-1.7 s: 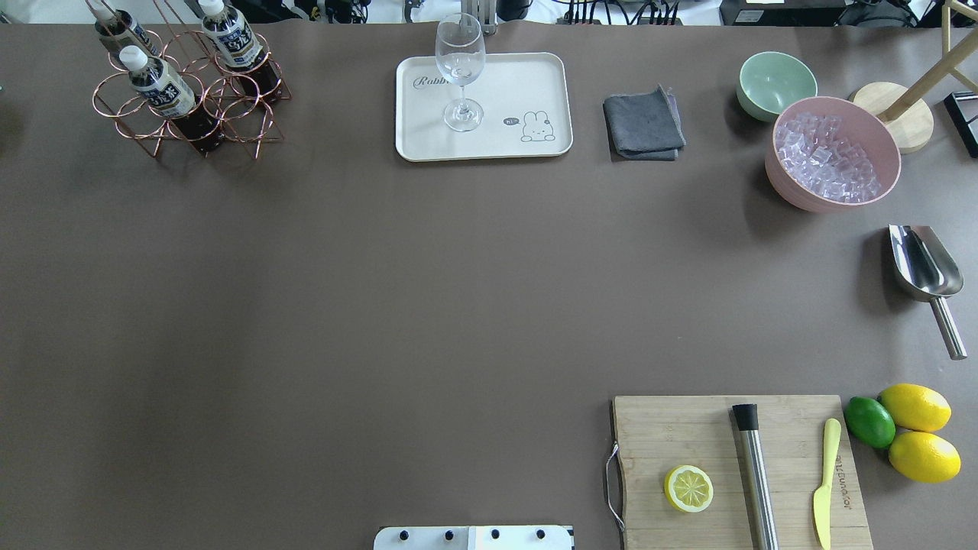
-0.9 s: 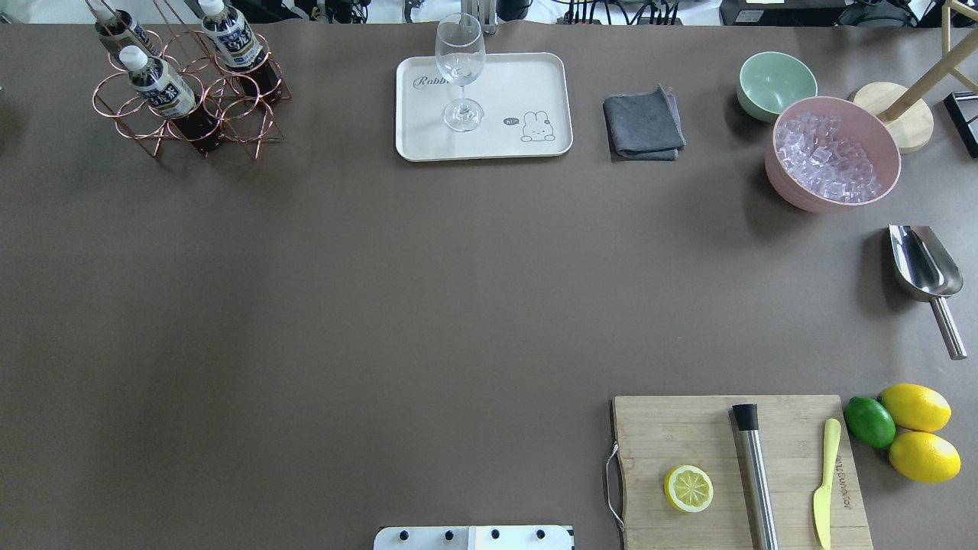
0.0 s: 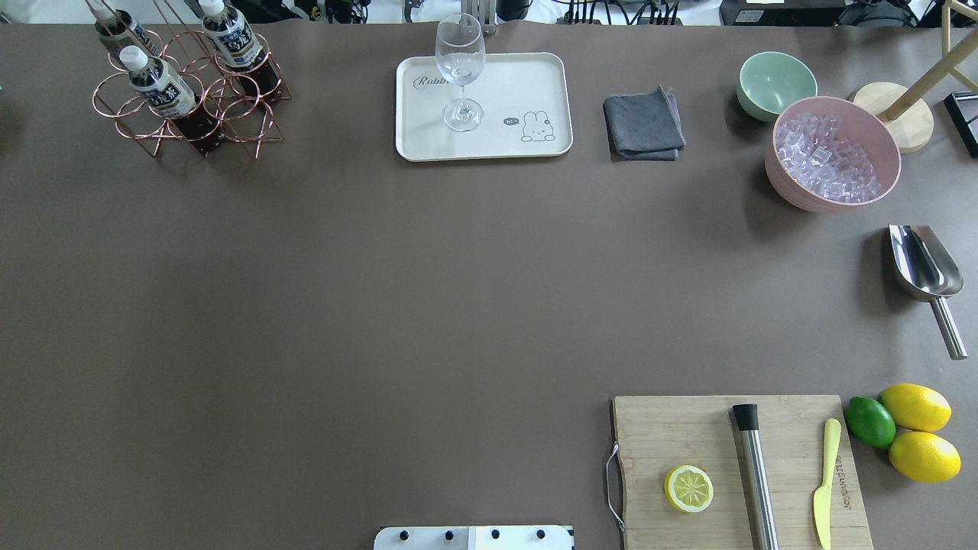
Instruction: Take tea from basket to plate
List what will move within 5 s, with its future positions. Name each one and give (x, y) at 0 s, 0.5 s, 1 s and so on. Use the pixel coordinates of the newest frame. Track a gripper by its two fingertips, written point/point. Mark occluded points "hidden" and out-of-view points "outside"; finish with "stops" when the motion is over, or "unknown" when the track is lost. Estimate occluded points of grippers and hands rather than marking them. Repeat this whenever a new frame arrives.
copper wire basket: (186, 89) (186, 89) (186, 89) (186, 89) (186, 89) (186, 89) (186, 89) (185, 88) (167, 83) (134, 106) (93, 167)
tea bottle with white cap: (241, 52) (241, 52) (241, 52) (241, 52) (241, 52) (241, 52) (241, 52) (240, 51) (228, 43) (201, 67) (152, 113)
tea bottle with white cap: (173, 101) (173, 101) (173, 101) (173, 101) (173, 101) (173, 101) (173, 101) (172, 99) (149, 91) (112, 122) (74, 192)
tea bottle with white cap: (134, 52) (134, 52) (134, 52) (134, 52) (134, 52) (134, 52) (134, 52) (133, 51) (112, 39) (77, 64) (30, 142)

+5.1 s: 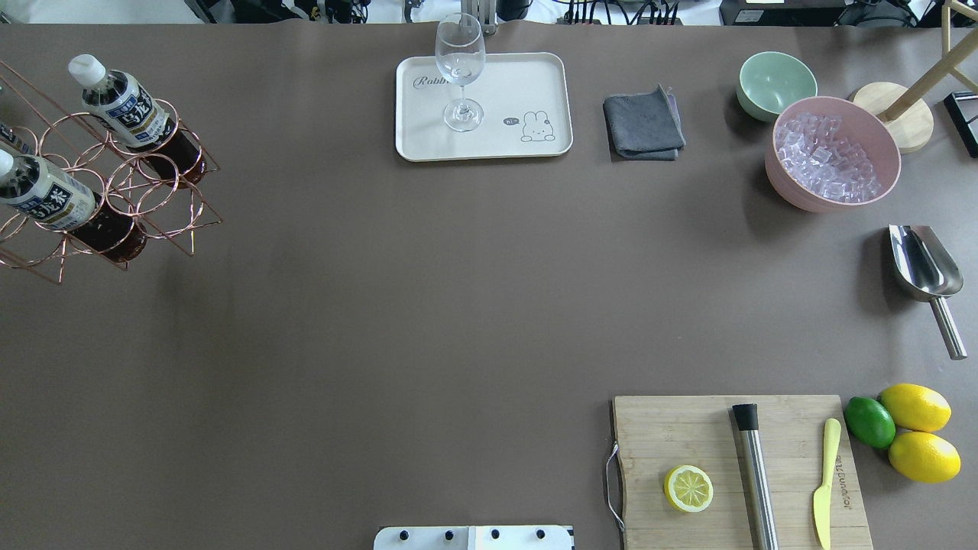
copper wire basket: (86, 180) (108, 195) (261, 251) (331, 280) (384, 308) (424, 321) (464, 333) stops
tea bottle with white cap: (142, 122) (166, 141) (326, 200) (396, 234) (445, 262) (483, 273) (521, 284) (529, 292) stops
tea bottle with white cap: (67, 206) (89, 223) (252, 274) (326, 303) (383, 331) (421, 342) (459, 353) (465, 361) stops
tea bottle with white cap: (21, 159) (37, 173) (190, 214) (268, 245) (320, 274) (357, 283) (393, 292) (400, 298) stops
robot's left gripper: outside (38, 99)/(38, 120) (188, 151)/(187, 171) (289, 196)/(288, 215) (353, 235)/(353, 254) (415, 251)/(416, 270) (454, 271)/(455, 290) (454, 274)/(455, 294) (453, 274)/(454, 293) (452, 271)/(453, 291) (449, 266)/(450, 285)
robot's right gripper: outside outside (967, 197)/outside (873, 151)/(936, 164) (802, 152)/(865, 170) (696, 157)/(760, 184) (615, 206)/(680, 236) (573, 232)/(635, 261) (542, 246)/(604, 276) (520, 258)/(581, 286) (510, 264)/(567, 288)

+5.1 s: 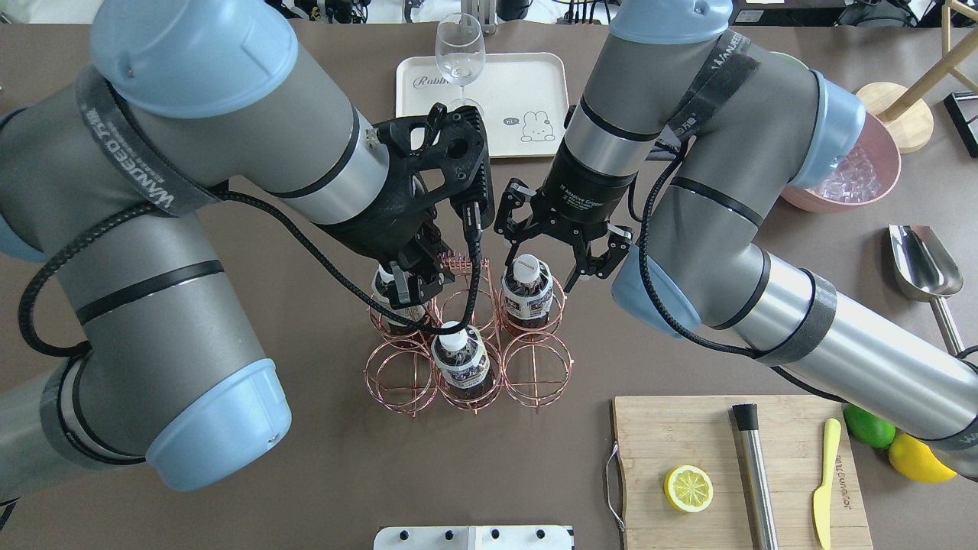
copper wire basket: (468, 338) (468, 338) (470, 335) (474, 332) (470, 331) (468, 328) (469, 326) (468, 311) (394, 264) (299, 207) (224, 153)
tea bottle with white cap: (529, 292) (530, 293) (531, 288) (532, 279) (536, 226) (532, 148) (519, 106) (524, 81) (522, 76) stops
tea bottle with white cap: (463, 362) (463, 362) (466, 359) (471, 353) (466, 354) (463, 354) (466, 352) (464, 336) (388, 288) (290, 231) (212, 172)
tea bottle with white cap: (400, 298) (400, 298) (399, 298) (397, 299) (396, 297) (394, 295) (394, 294) (398, 281) (324, 235) (227, 178) (152, 122)
robot's left gripper: (448, 265)/(450, 285) (447, 265)/(449, 284) (447, 265)/(449, 284) (445, 260)/(446, 280) (443, 257)/(445, 276) (442, 255)/(444, 274) (438, 250)/(439, 270) (405, 233)/(407, 254) (330, 190)/(331, 210) (214, 119)/(214, 139) (94, 23)/(94, 41)
robot's right gripper: (511, 265)/(565, 288) (517, 272)/(551, 286) (518, 271)/(543, 282) (527, 240)/(553, 252) (542, 156)/(569, 174) (545, 105)/(573, 124) (519, 46)/(543, 59) (520, 41)/(542, 49) (514, 50)/(536, 54) (494, 40)/(544, 46) (504, 19)/(569, 27)

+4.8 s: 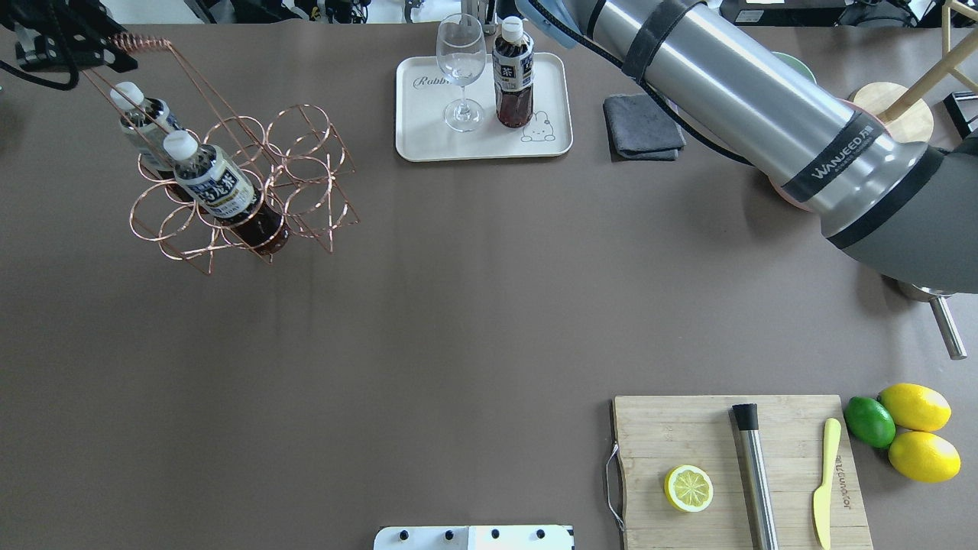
copper wire basket: (238, 171) (199, 121) (163, 75) (147, 50) (158, 53) (170, 63) (165, 74) (164, 81) (160, 89) stops
tea bottle with white cap: (228, 194) (185, 133) (145, 76) (132, 47) (143, 50) (154, 61) (150, 79) (147, 86) (142, 96) (147, 101) (150, 104)
tea bottle with white cap: (165, 142) (128, 88) (94, 37) (86, 14) (99, 13) (113, 20) (107, 34) (105, 40) (102, 50) stops
robot's left gripper: (133, 53)/(133, 72) outside outside outside outside outside outside outside outside outside outside/(58, 1)
robot's right gripper: (490, 18)/(552, 27) (563, 34)/(630, 37) (748, 91)/(814, 85) (950, 186)/outside outside outside outside outside outside outside outside

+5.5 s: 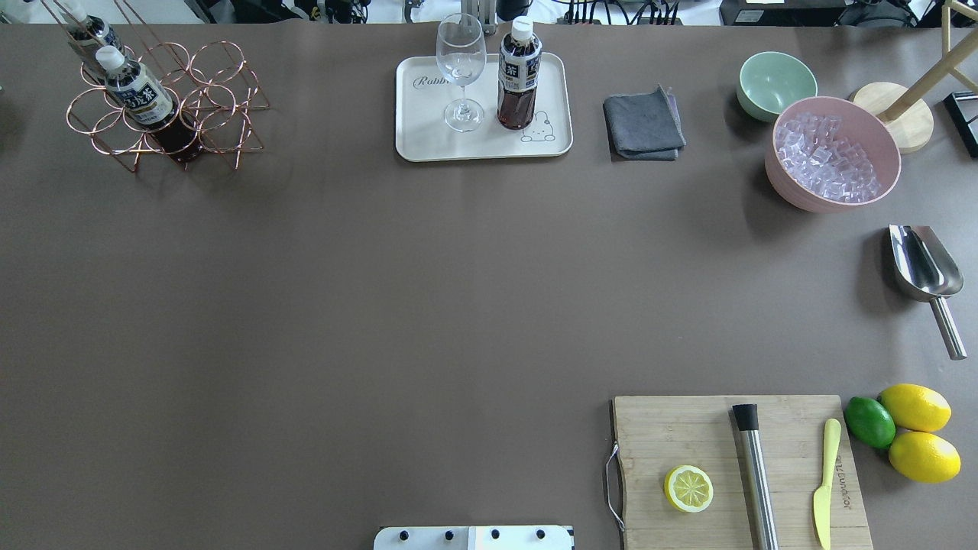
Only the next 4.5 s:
robot's left gripper: outside/(79, 5) outside/(37, 7) outside outside outside outside outside outside outside outside

